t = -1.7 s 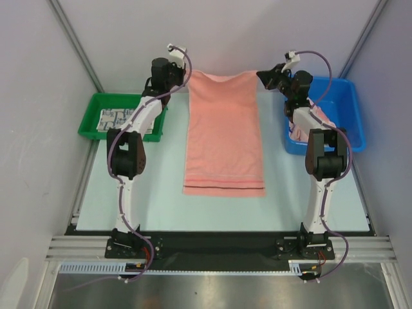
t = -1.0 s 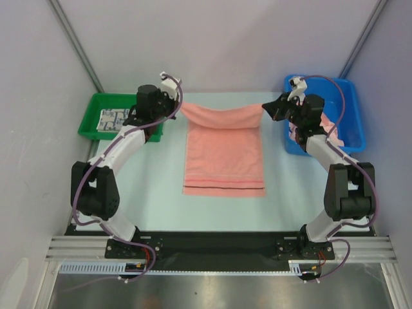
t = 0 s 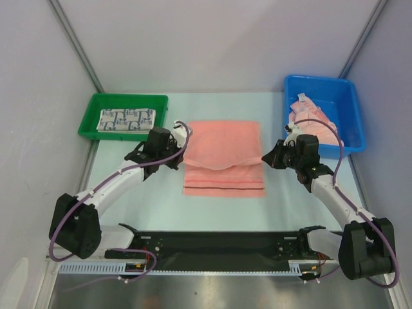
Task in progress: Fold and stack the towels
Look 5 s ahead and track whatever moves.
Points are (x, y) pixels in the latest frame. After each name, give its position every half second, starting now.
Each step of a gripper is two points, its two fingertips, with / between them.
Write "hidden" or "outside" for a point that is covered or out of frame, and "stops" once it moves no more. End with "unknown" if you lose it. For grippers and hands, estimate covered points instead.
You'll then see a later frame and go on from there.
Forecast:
robot's left gripper: (183, 159)/(183, 159) (184, 172)/(184, 172) (177, 180)/(185, 184) (182, 184)/(190, 184) (186, 186)/(191, 186) (189, 186)/(189, 186) (187, 179)/(187, 179) (182, 190)/(182, 190) (184, 194)/(184, 194) (180, 157)/(190, 158) (183, 128)/(192, 131)
robot's right gripper: (263, 158)/(263, 158) (267, 175)/(267, 175) (267, 182)/(272, 184) (266, 184)/(270, 186) (265, 185)/(269, 187) (265, 185)/(266, 185) (266, 179)/(266, 179) (265, 191)/(265, 191) (265, 194)/(265, 194) (261, 157)/(269, 160) (256, 124)/(262, 124)

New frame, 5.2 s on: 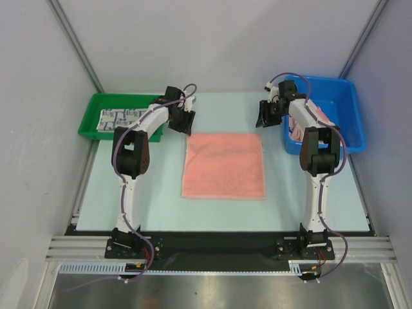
salmon pink striped towel: (224, 167) (224, 167) (224, 167) (224, 163) (224, 157) (223, 150) (224, 122) (225, 99) (219, 144) (214, 184) (218, 158)
robot's left gripper: (182, 132)/(191, 135) (183, 132)/(190, 136) (185, 133)/(188, 135) (188, 135)/(188, 135) (186, 132)/(186, 132) (183, 127)/(183, 127) (174, 92)/(174, 92) (168, 84)/(168, 84) (163, 118)/(163, 118) (180, 143)/(180, 143) (178, 113)/(186, 116)
robot's right gripper: (256, 127)/(263, 126) (258, 134)/(263, 133) (256, 137)/(260, 137) (256, 131)/(256, 131) (255, 116)/(255, 116) (255, 113)/(255, 113) (264, 84)/(264, 84) (283, 70)/(283, 70) (283, 116)/(283, 116) (248, 136)/(248, 136) (251, 111)/(256, 111)

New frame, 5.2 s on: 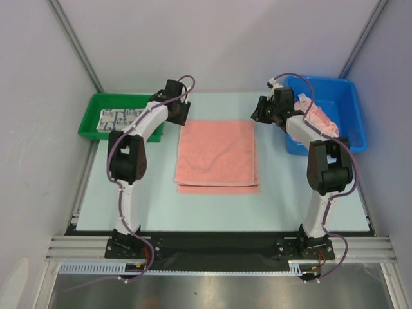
salmon pink striped towel: (218, 158) (218, 158) (218, 158) (218, 158) (218, 158) (218, 157) (218, 160) (219, 166) (219, 168) stops
robot's left gripper: (175, 122)/(183, 125) (170, 178)/(179, 178) (172, 179)/(181, 177) (172, 182)/(180, 180) (177, 179)/(179, 178) (177, 176)/(177, 176) (183, 173)/(183, 173) (180, 193)/(180, 193) (182, 179)/(182, 179) (180, 203)/(182, 203) (175, 148)/(189, 149)
robot's right gripper: (252, 117)/(256, 117) (253, 170)/(258, 172) (253, 178)/(258, 180) (252, 181)/(258, 183) (254, 182)/(254, 182) (255, 180)/(255, 180) (258, 171)/(258, 171) (262, 189)/(262, 189) (265, 172)/(265, 172) (265, 200)/(265, 200) (254, 160)/(263, 162)

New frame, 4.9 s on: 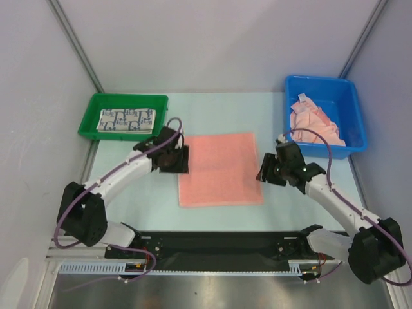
salmon pink striped towel: (220, 170) (220, 170) (220, 170) (220, 170) (220, 170) (220, 170) (220, 170) (220, 169) (219, 146) (219, 117) (218, 148)
robot's left gripper: (174, 171)/(187, 171) (176, 130)/(187, 134) (180, 134)/(187, 138) (184, 135)/(186, 136) (183, 135)/(188, 139) (181, 132)/(188, 137) (181, 135)/(187, 138) (185, 137)/(185, 137) (181, 114)/(181, 114) (170, 98)/(170, 98) (167, 105)/(167, 105)
robot's right gripper: (257, 178)/(268, 180) (250, 127)/(258, 126) (250, 133)/(255, 132) (248, 135)/(253, 133) (248, 136)/(254, 134) (247, 132)/(254, 128) (247, 134)/(253, 130) (249, 135)/(251, 135) (256, 112)/(256, 112) (263, 92)/(263, 92) (266, 102)/(266, 102)

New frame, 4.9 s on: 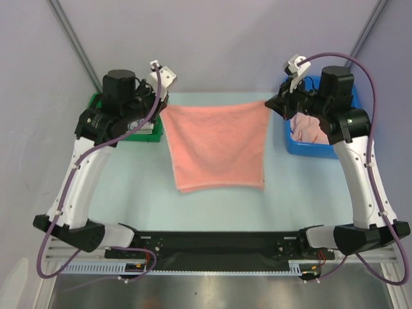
salmon pink striped towel: (218, 145) (218, 161) (218, 159) (218, 161) (218, 161) (218, 161) (218, 161) (218, 161) (219, 161) (220, 162) (220, 166)
robot's left gripper: (167, 105)/(167, 105) (182, 122)/(182, 122) (180, 117)/(184, 119) (164, 123)/(178, 126) (168, 191)/(181, 190) (172, 186)/(184, 183) (174, 188)/(183, 186) (179, 188)/(179, 188) (179, 180)/(179, 180) (183, 188)/(183, 188) (182, 200)/(182, 200)
robot's right gripper: (266, 103)/(266, 103) (252, 123)/(252, 123) (252, 119)/(254, 118) (254, 121)/(261, 122) (258, 179)/(265, 182) (257, 183)/(263, 187) (256, 188)/(260, 190) (258, 189)/(258, 189) (259, 183)/(259, 183) (265, 182)/(265, 182) (264, 197)/(264, 197)

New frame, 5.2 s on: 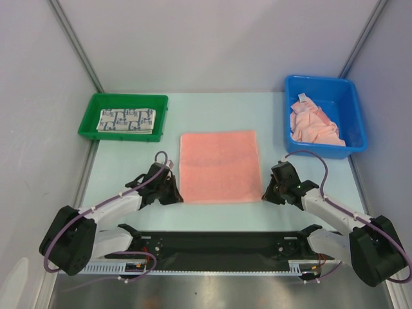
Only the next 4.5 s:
salmon pink striped towel: (220, 167) (220, 167) (220, 167) (220, 167) (220, 167) (218, 154) stops
robot's left gripper: (182, 200)/(182, 200) (179, 197)/(180, 196) (179, 145)/(193, 146) (179, 130)/(189, 135) (185, 133)/(189, 136) (182, 121)/(182, 121) (169, 89)/(169, 89) (165, 107)/(165, 107) (182, 119)/(182, 119) (183, 117)/(183, 117)
robot's right gripper: (264, 198)/(264, 198) (263, 195)/(263, 195) (247, 160)/(258, 160) (245, 131)/(254, 127) (250, 136)/(254, 133) (252, 121)/(252, 121) (262, 85)/(262, 85) (266, 104)/(266, 104) (253, 124)/(253, 124) (253, 119)/(253, 119)

